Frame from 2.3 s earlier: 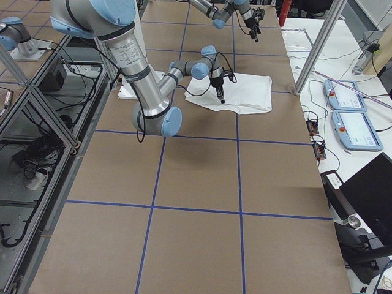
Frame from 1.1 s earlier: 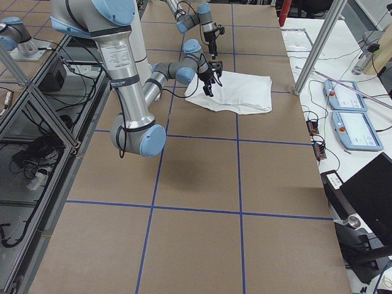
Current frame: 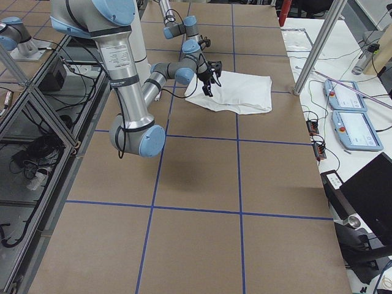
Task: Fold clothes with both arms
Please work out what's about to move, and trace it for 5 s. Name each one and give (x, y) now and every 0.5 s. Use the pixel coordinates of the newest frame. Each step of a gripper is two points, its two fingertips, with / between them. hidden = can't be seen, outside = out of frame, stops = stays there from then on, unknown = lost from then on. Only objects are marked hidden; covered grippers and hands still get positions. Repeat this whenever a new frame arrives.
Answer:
white garment: (230, 91) (230, 91) (230, 91) (230, 91) (230, 91) (230, 91) (230, 91) (230, 91) (230, 91) (225, 90) (217, 89)
robot's left gripper: (202, 69)/(200, 72) (200, 70)/(199, 73) (199, 71)/(198, 73) (199, 72)/(199, 72) (199, 72)/(199, 72) (199, 71)/(199, 71) (199, 70)/(199, 70) (199, 70)/(199, 70) (200, 70)/(199, 70) (198, 68)/(198, 68) (190, 55)/(190, 55)
robot's right gripper: (213, 84)/(212, 96) (213, 84)/(212, 96) (213, 85)/(211, 97) (210, 84)/(205, 96) (200, 88)/(191, 97) (194, 91)/(184, 98) (193, 92)/(184, 98) (193, 92)/(185, 97) (191, 92)/(186, 95) (191, 95)/(190, 95) (181, 83)/(180, 83)

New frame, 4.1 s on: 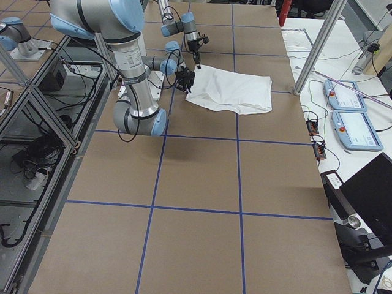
white garment: (230, 91) (223, 89) (215, 88) (208, 87) (213, 88) (218, 89) (224, 88) (227, 87) stops
robot's left gripper: (199, 70)/(199, 70) (196, 65)/(196, 66) (188, 51)/(188, 51) (189, 54)/(189, 54) (205, 59)/(205, 59) (221, 62)/(221, 62) (237, 66)/(237, 67) (244, 61)/(243, 65) (246, 53)/(242, 59) stops
robot's right gripper: (190, 93)/(188, 95) (191, 93)/(190, 93) (178, 78)/(177, 79) (182, 72)/(181, 73) (207, 76)/(206, 77) (224, 80)/(223, 81) (233, 90)/(233, 91) (241, 86)/(235, 93) (237, 80)/(230, 89) (237, 86)/(230, 93) (248, 97)/(243, 104)

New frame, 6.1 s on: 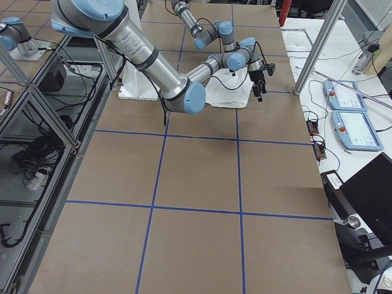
robot's left gripper: (236, 69)/(234, 76) (251, 69)/(250, 77) (262, 60)/(262, 68) (256, 46)/(253, 55) (249, 16)/(243, 23) outside/(234, 1) outside stops
robot's right gripper: (264, 94)/(260, 102) (263, 97)/(260, 104) (262, 98)/(259, 107) (259, 102)/(258, 112) (253, 116)/(257, 129) (236, 156)/(241, 174) (212, 185)/(213, 206) (209, 183)/(209, 205) (207, 184)/(207, 205) stops

